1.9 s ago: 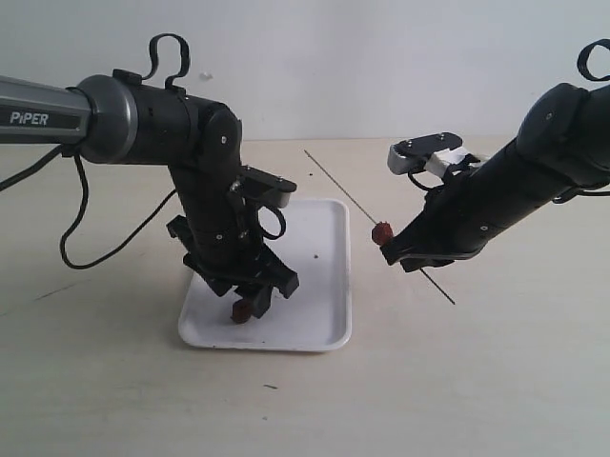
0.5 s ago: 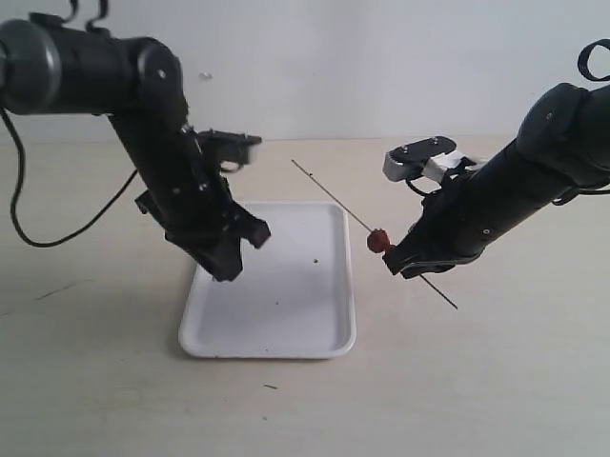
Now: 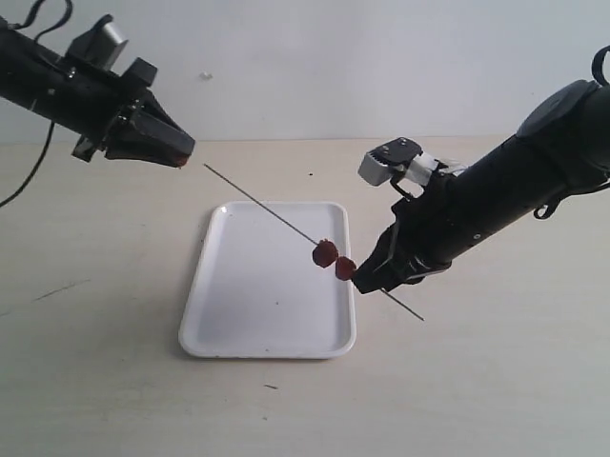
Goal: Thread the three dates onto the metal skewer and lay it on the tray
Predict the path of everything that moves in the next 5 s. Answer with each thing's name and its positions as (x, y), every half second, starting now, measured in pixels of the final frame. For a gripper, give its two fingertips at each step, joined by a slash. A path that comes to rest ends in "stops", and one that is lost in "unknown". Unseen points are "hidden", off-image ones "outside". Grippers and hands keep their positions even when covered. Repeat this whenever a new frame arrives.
thin metal skewer: (314, 242) (296, 238) (287, 235) (291, 234) (288, 229) (280, 214) (277, 201) (268, 187) (266, 177) (265, 171) (263, 171)
red date: (179, 158) (164, 151) (155, 148) (160, 149) (167, 149) (166, 145) (199, 129) (220, 138) (220, 123) (222, 114) (220, 114)
red date: (325, 253) (312, 252) (306, 251) (310, 250) (307, 245) (297, 230) (281, 209) (272, 196) (275, 191) stops
red date: (345, 268) (333, 267) (327, 266) (330, 265) (327, 259) (317, 244) (297, 227) (287, 214) stops
robot's left gripper: (186, 164)/(198, 154) (160, 153)/(170, 142) (160, 153)/(171, 141) (171, 155)/(181, 144) (173, 158)/(184, 148) (175, 151)/(186, 140) (210, 137)/(220, 124) (232, 148)/(248, 128) (228, 136)/(244, 113) (195, 117)/(210, 94) (202, 111)/(219, 93)
robot's right gripper: (356, 285)/(357, 284) (341, 286)/(341, 285) (339, 282)/(340, 281) (340, 282)/(341, 281) (338, 275)/(339, 274) (325, 255)/(325, 254) (304, 242)/(305, 241) (292, 230)/(293, 229) (293, 227)/(293, 226) (299, 225)/(300, 225) (297, 230)/(297, 229)

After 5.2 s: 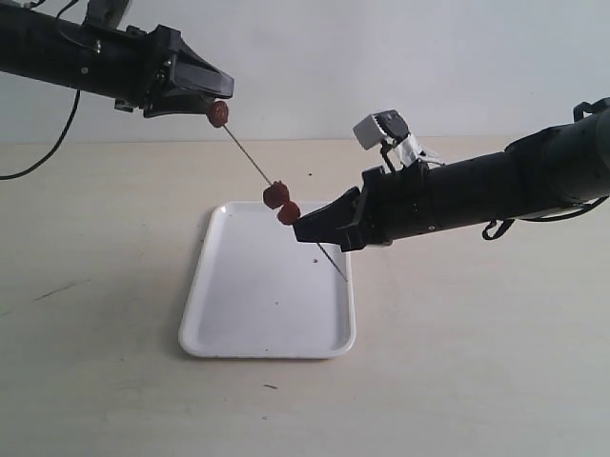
thin metal skewer: (261, 171) (259, 169) (297, 190) (312, 220) (298, 251) (291, 261) (284, 272) (281, 276) stops
red date: (217, 113) (221, 119) (269, 148) (292, 184) (284, 214) (285, 223) (285, 232) stops
red date: (276, 195) (273, 189) (305, 204) (315, 229) (298, 257) (291, 265) (284, 272) stops
red date: (289, 213) (285, 208) (313, 219) (320, 243) (301, 271) (293, 281) (284, 291) (280, 295) stops
robot's left gripper: (217, 107)/(236, 91) (235, 112)/(247, 102) (217, 107)/(241, 84) (212, 52)/(214, 49) (161, 25)/(161, 24) (109, 23)/(109, 23) (92, 10)/(92, 10) (49, 35)/(49, 35) outside stops
robot's right gripper: (295, 230)/(296, 230) (291, 225)/(292, 224) (305, 220)/(306, 220) (309, 268)/(310, 268) (308, 278)/(309, 279) (290, 298)/(291, 299) (276, 295)/(304, 306) (275, 242)/(306, 248) (386, 39)/(387, 39) outside outside

